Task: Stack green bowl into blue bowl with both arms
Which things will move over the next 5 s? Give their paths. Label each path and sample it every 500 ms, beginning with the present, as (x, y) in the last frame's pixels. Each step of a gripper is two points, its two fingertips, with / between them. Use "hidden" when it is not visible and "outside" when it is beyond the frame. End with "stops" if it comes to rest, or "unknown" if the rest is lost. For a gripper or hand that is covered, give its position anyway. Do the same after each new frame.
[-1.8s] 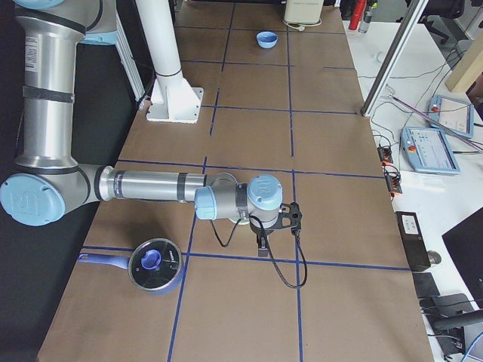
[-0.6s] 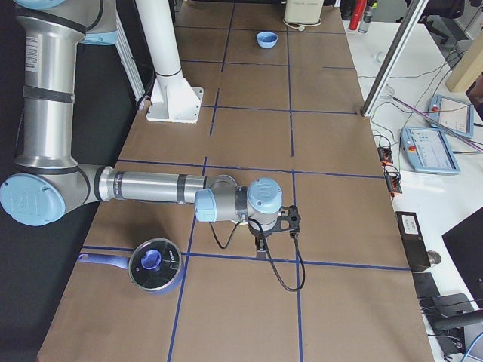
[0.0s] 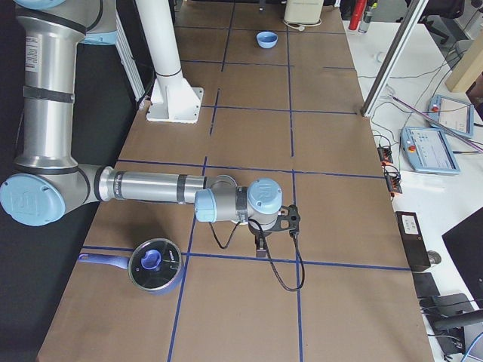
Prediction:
blue bowl: (266, 40) (266, 40) (266, 40) (265, 49) (263, 67) (260, 85) (257, 97) (254, 101) stops
robot's left gripper: (260, 11)/(258, 16) (263, 26)/(263, 32) (264, 33)/(264, 38) (264, 41)/(264, 43) (271, 50)/(271, 51) (260, 85)/(260, 86) (253, 98)/(253, 98) (251, 100)/(251, 100) (253, 96)/(253, 98) (263, 73)/(265, 76) (264, 69)/(267, 71)
robot's right gripper: (259, 225)/(260, 251) (259, 223)/(259, 249) (259, 223)/(259, 249) (259, 223)/(259, 249) (259, 222)/(259, 248) (259, 221)/(259, 247) (259, 221)/(259, 247) (259, 220)/(260, 246) (259, 219)/(260, 245) (255, 209)/(258, 233) (247, 208)/(249, 230)

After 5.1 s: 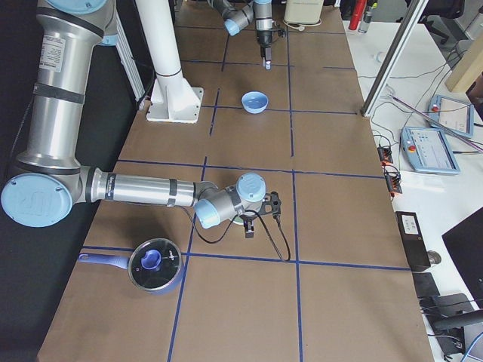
green bowl: (240, 212) hidden hidden hidden (260, 99) (260, 97) (258, 93) (257, 89) (256, 92) (255, 100) (255, 100)
robot's left gripper: (264, 69)/(267, 71) (264, 69)/(267, 71) (264, 68)/(267, 71) (265, 64)/(268, 65) (268, 58)/(271, 58) stops
robot's right gripper: (245, 210)/(247, 233) (239, 215)/(240, 237) (240, 217)/(240, 226) (250, 184)/(250, 185) (257, 125)/(257, 127) (253, 102)/(253, 103) (253, 100)/(253, 101) (254, 100)/(254, 101) (253, 103)/(253, 105) (253, 102)/(249, 116) (260, 126)/(254, 143)

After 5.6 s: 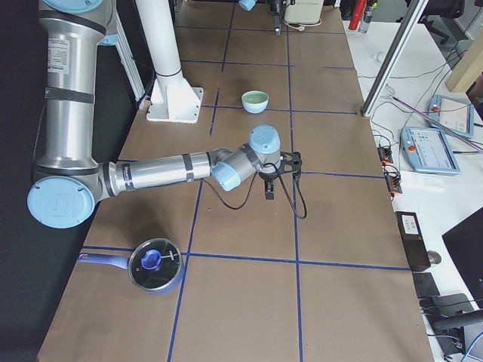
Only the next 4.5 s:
robot's left gripper: (277, 36)/(276, 39) (283, 6)/(279, 11) outside/(275, 1) outside/(268, 2) outside/(258, 1) outside outside outside stops
robot's right gripper: (271, 172)/(271, 194) (269, 214)/(274, 239) (265, 223)/(271, 250) (265, 225)/(270, 251) (260, 225)/(265, 252) (254, 226)/(259, 252) (254, 222)/(259, 248) (248, 224)/(253, 251) (241, 229)/(247, 256) (235, 232)/(241, 259)

